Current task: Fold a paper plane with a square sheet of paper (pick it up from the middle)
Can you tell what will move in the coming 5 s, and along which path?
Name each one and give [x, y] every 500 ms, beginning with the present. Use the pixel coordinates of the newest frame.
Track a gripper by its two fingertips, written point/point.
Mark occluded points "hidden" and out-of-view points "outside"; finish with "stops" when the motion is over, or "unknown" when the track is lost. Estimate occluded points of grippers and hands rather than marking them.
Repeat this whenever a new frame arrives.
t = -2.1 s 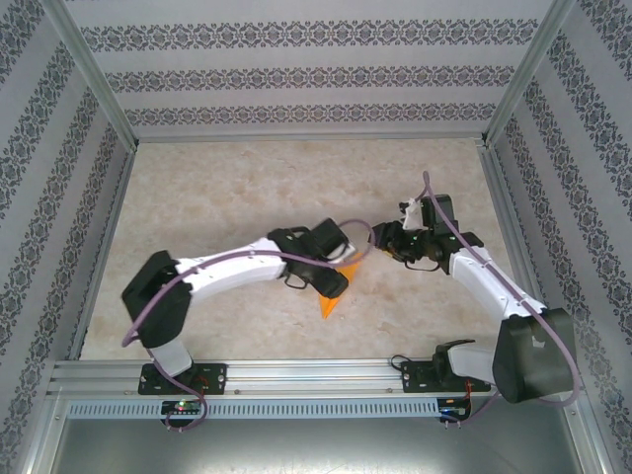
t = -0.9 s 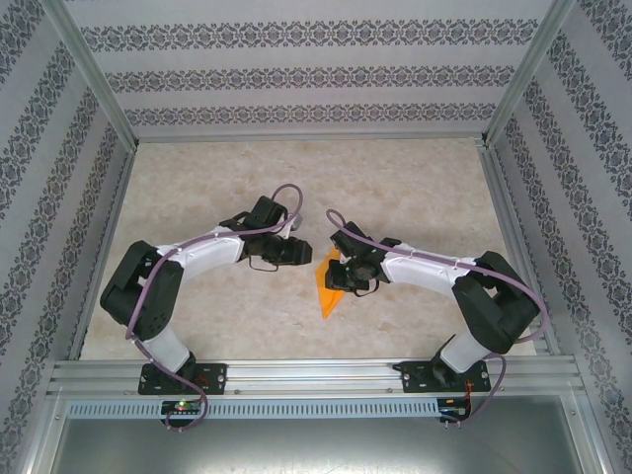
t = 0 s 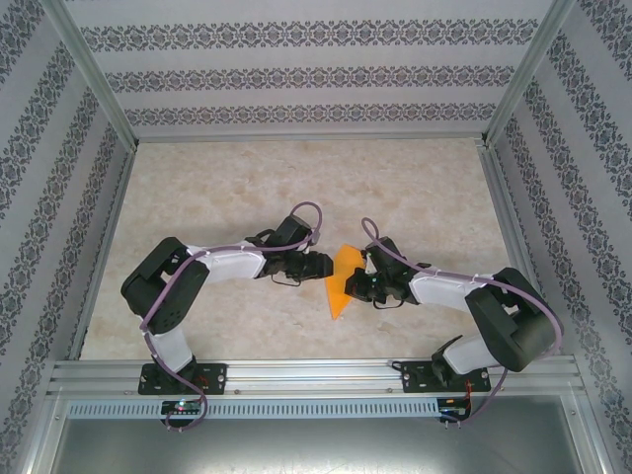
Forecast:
robot's left gripper: [319, 275]/[331, 273] [322, 278]/[335, 276] [332, 275]/[341, 273] [334, 274]/[337, 273] [337, 272]/[337, 272] [339, 272]/[341, 272] [345, 276]/[347, 276] [348, 279]/[349, 279] [349, 279]/[351, 279] [350, 280]/[353, 280] [347, 267]/[359, 268]

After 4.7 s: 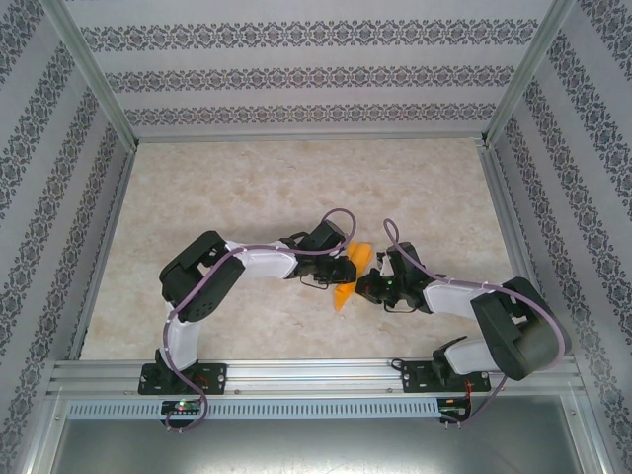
robot's left gripper: [348, 279]/[355, 278] [342, 260]/[356, 262] [325, 282]/[337, 284] [333, 279]/[340, 279] [320, 274]/[323, 274] [305, 278]/[309, 277] [306, 280]/[310, 280] [325, 278]/[334, 277] [338, 280]/[345, 279] [346, 276]/[346, 276] [346, 277]/[346, 277]
robot's right gripper: [355, 290]/[355, 290] [355, 290]/[355, 290] [353, 284]/[357, 286] [345, 276]/[351, 279] [335, 273]/[342, 276] [328, 276]/[331, 276] [349, 290]/[350, 290] [350, 287]/[350, 287] [352, 286]/[352, 286] [352, 286]/[352, 286] [357, 289]/[358, 290]

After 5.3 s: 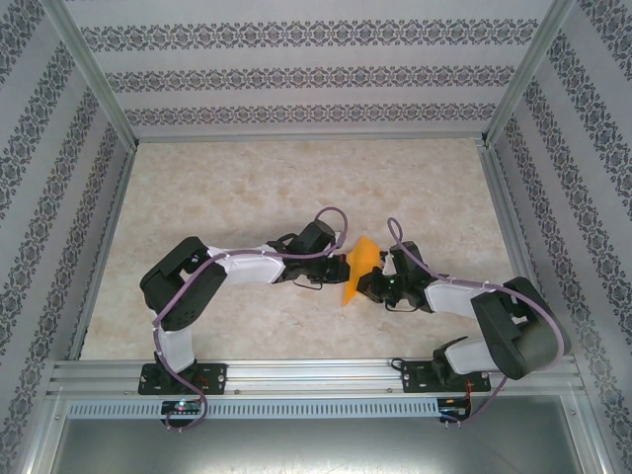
robot's left gripper: [349, 277]/[349, 277] [355, 280]/[355, 280] [356, 279]/[357, 279] [358, 279]/[358, 279] [357, 280]/[358, 280] [357, 280]/[362, 281] [357, 281]/[364, 282] [352, 284]/[357, 286] [352, 290]/[356, 291] [356, 297]/[359, 298] [357, 305]/[357, 305]
robot's right gripper: [357, 288]/[357, 289] [356, 287]/[356, 287] [357, 286]/[357, 286] [359, 284]/[359, 284] [366, 274]/[368, 276] [365, 256]/[367, 259] [366, 270]/[367, 272] stops

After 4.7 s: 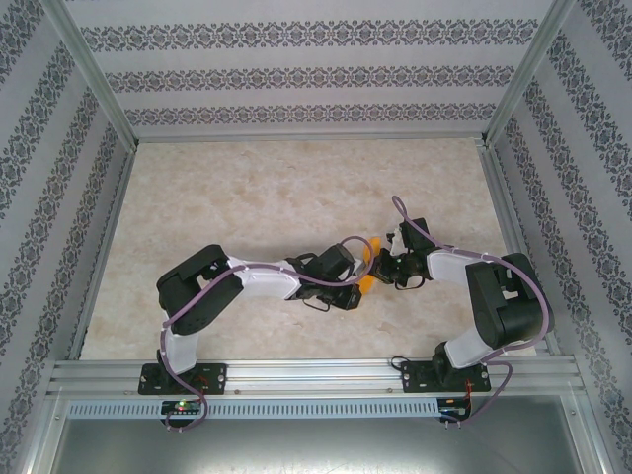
orange folded paper plane: [368, 269] [368, 268] [368, 268] [368, 268] [367, 268] [365, 269] [364, 270] [363, 272] [361, 274] [359, 276] [355, 276]
robot's left gripper: [356, 302]/[358, 303] [354, 313]/[355, 314] [356, 285]/[357, 285] [360, 287]/[360, 287] [359, 287]/[359, 288] [357, 288]/[358, 289] [353, 287]/[353, 287] [352, 292]/[353, 293] [344, 289]/[354, 294] [346, 286]/[359, 293] [342, 285]/[344, 286]
robot's right gripper: [368, 273]/[369, 273] [368, 273]/[369, 273] [368, 272]/[369, 272] [367, 271]/[368, 271] [362, 262]/[363, 263] [359, 260]/[360, 261] [359, 251]/[360, 252] [379, 221]/[381, 222] [380, 230]/[388, 237] [376, 261]/[386, 269] [361, 277]/[372, 285]

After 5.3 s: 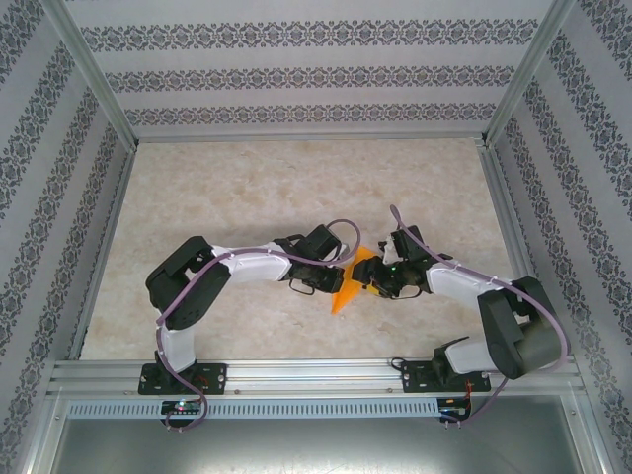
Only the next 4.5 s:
orange folded paper plane: [354, 276] [353, 275] [352, 275] [351, 273] [346, 269] [331, 267] [309, 274] [313, 273] [316, 273] [318, 273]
robot's left gripper: [337, 286]/[338, 286] [337, 286]/[337, 286] [337, 286]/[337, 286] [336, 287]/[337, 287] [338, 283]/[338, 283] [310, 270]/[320, 268] [247, 262]/[270, 258] [193, 236]/[230, 236] [171, 240]/[206, 237] [180, 225]/[215, 225]
robot's right gripper: [352, 278]/[363, 287] [348, 282]/[361, 291] [343, 277]/[354, 287] [340, 279]/[348, 287] [343, 288]/[347, 291] [324, 278]/[324, 278] [308, 291]/[316, 292] [345, 235]/[367, 236] [391, 219]/[416, 220] [409, 211]/[440, 213]

